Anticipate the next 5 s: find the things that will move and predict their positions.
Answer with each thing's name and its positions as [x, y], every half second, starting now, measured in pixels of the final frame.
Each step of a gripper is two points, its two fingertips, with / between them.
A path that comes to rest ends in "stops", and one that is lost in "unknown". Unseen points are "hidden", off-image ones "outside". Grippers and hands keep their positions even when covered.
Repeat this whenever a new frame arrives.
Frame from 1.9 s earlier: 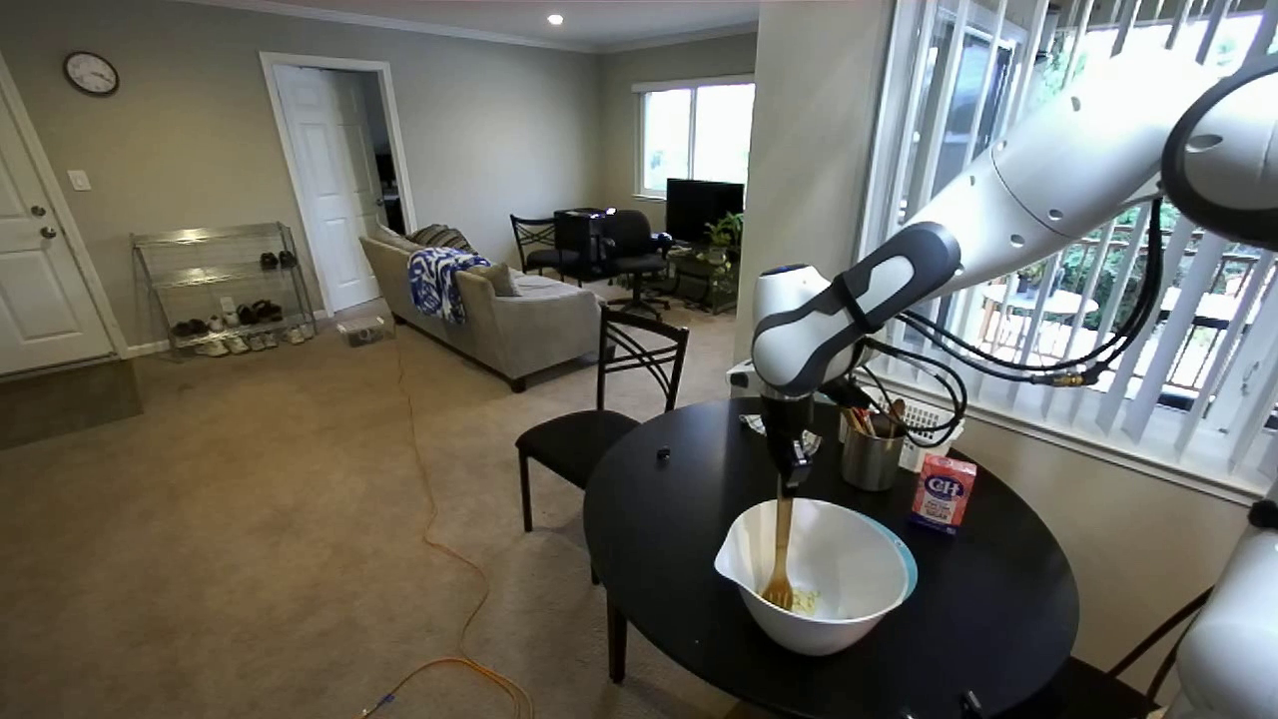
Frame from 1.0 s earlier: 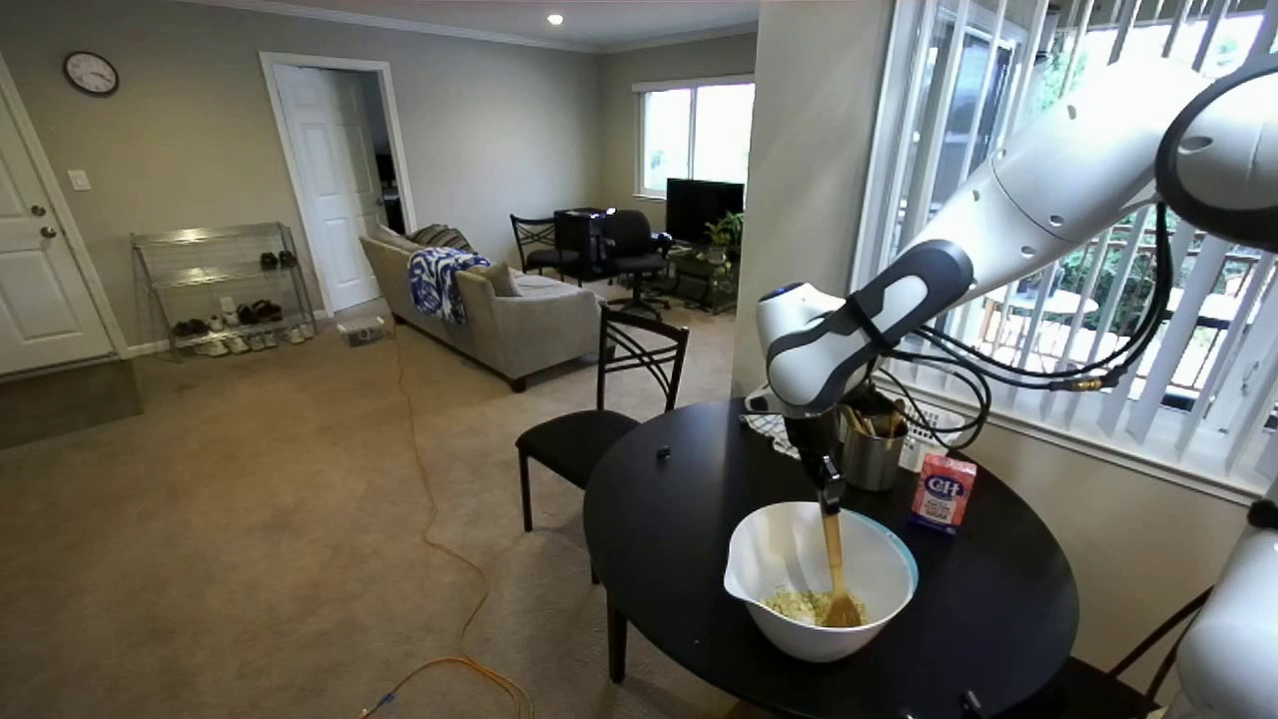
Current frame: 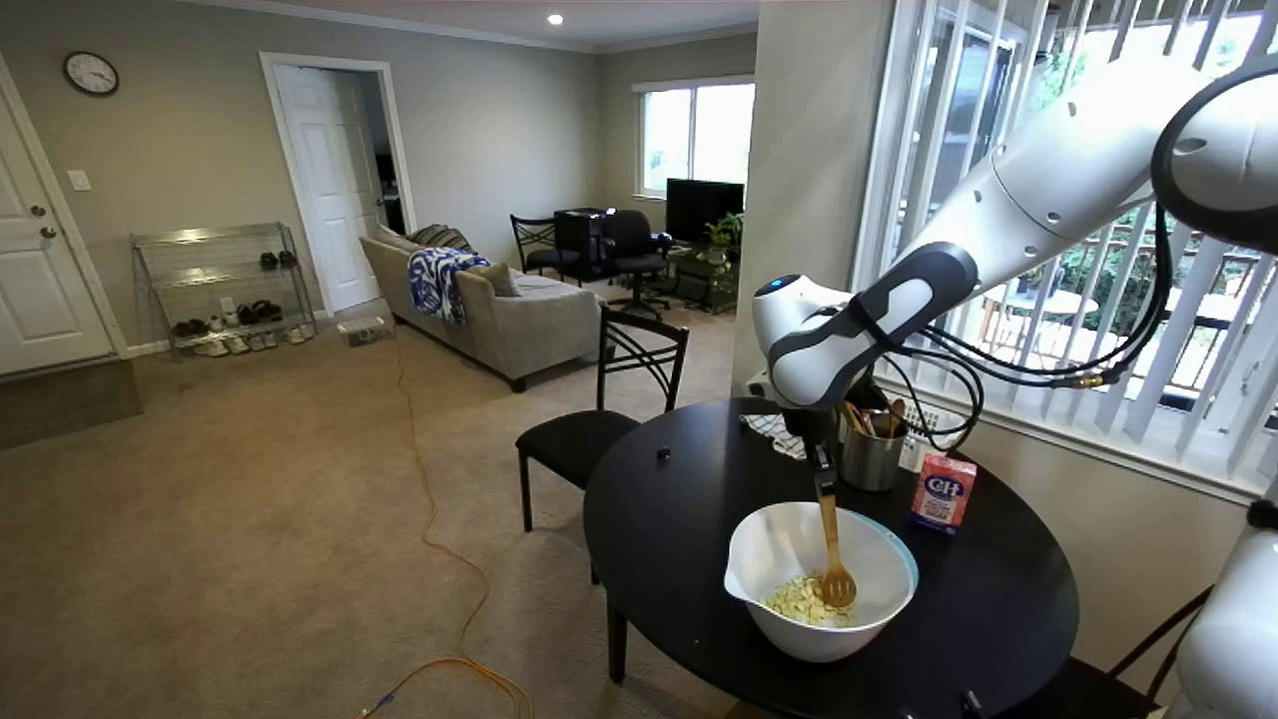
wooden slotted spoon: [831, 545] [811, 537] [792, 545] [799, 558] [823, 568] [834, 558] [824, 551] [804, 547] [790, 546] [811, 562] [829, 561]
gripper: [827, 488]/[829, 493] [811, 484]/[813, 489] [793, 489]/[794, 493] [798, 498]/[800, 502] [822, 510]/[824, 514] [834, 498]/[837, 502] [818, 483]/[820, 487] [802, 480]/[803, 484] [796, 489]/[797, 493] [815, 504]/[817, 508] [828, 500]/[831, 504]

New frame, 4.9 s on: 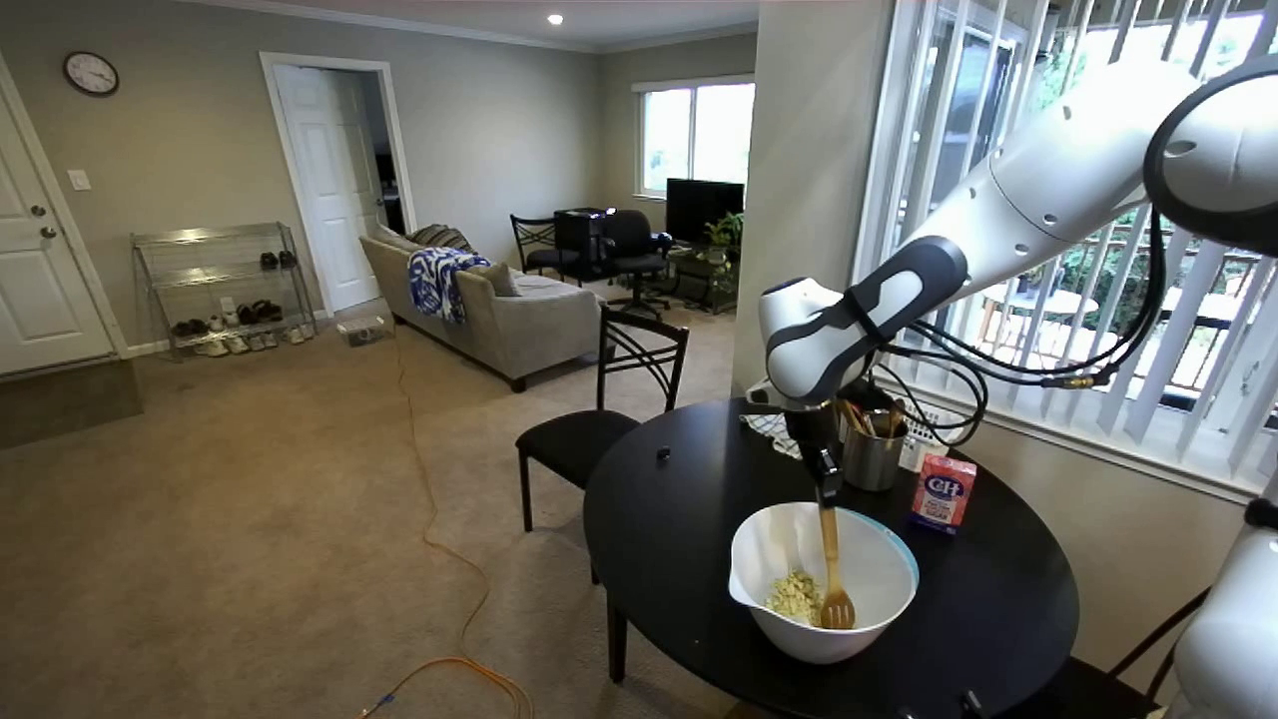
wooden slotted spoon: [831, 563] [819, 548] [808, 540] [792, 550] [800, 563] [818, 570] [831, 563] [829, 547] [818, 539] [803, 541] [796, 547]
gripper: [828, 502]/[830, 505] [820, 491]/[823, 495] [810, 483]/[813, 487] [802, 493]/[803, 497] [807, 506]/[808, 510] [823, 510]/[825, 513] [836, 504]/[838, 507] [829, 486]/[830, 490] [824, 485]/[826, 489] [812, 486]/[813, 491] [805, 489]/[806, 493]

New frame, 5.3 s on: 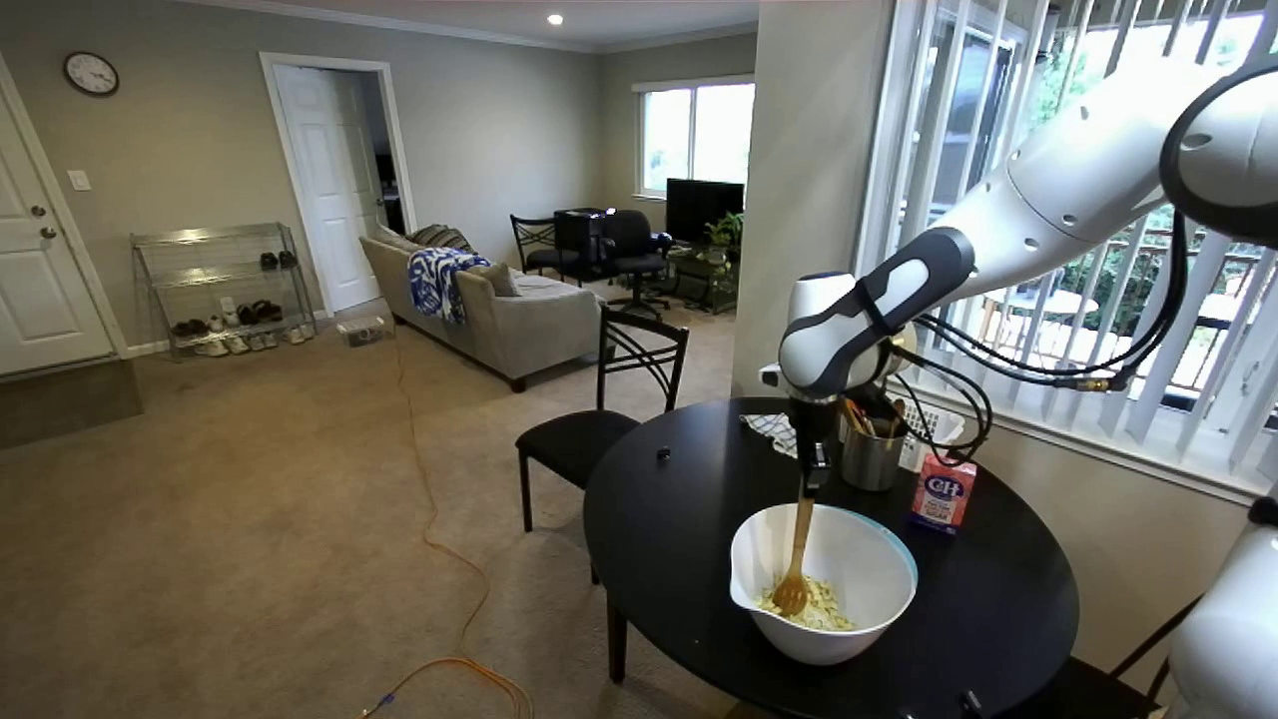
wooden slotted spoon: [797, 551] [819, 561] [829, 558] [814, 545] [787, 551] [814, 569] [833, 568] [822, 561] [812, 554] [801, 551] [793, 561]
gripper: [809, 493]/[810, 497] [825, 506]/[827, 509] [835, 499]/[837, 503] [820, 485]/[822, 489] [802, 494]/[804, 497] [822, 511]/[824, 515] [835, 509]/[837, 513] [826, 501]/[828, 506] [820, 495]/[821, 500] [810, 495]/[812, 499] [804, 506]/[806, 510]

